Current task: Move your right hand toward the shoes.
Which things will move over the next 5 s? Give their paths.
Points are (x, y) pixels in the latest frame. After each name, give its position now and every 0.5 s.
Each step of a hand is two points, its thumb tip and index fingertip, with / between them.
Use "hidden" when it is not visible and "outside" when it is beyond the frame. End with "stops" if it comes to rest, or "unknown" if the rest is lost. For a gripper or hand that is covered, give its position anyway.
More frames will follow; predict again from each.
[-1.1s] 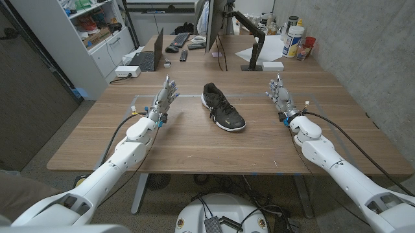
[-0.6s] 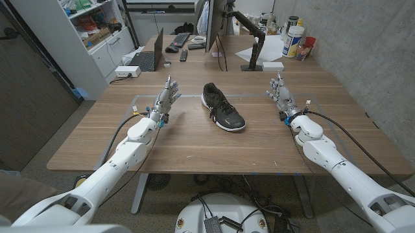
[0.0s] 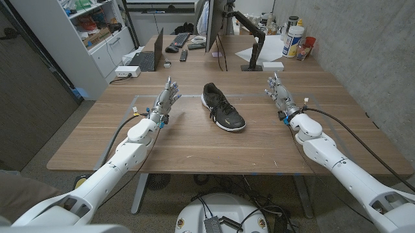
left robot hand: (169, 77)/(176, 83) (169, 76)/(175, 82) (168, 76)/(174, 81) (167, 75)/(172, 80) (165, 74)/(170, 79) (164, 74)/(170, 78) (165, 73)/(169, 77) stops
right robot hand: (275, 73)/(270, 78) (272, 71)/(268, 74) (268, 67)/(265, 70) (264, 67)/(262, 68) (258, 67)/(259, 65) (253, 68)/(256, 65) (248, 70)/(252, 63) (242, 73)/(246, 64) (235, 76)/(239, 65) (230, 81)/(233, 67) (226, 85)/(229, 69)

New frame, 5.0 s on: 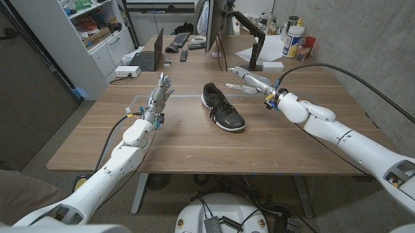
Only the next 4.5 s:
right robot hand: (226, 85)/(229, 69) (222, 89)/(223, 72) (219, 94)/(219, 76) (217, 96)/(216, 78) (215, 98)/(213, 80) (214, 99)/(212, 81) (213, 99)/(211, 82) (212, 100)/(210, 83) stops

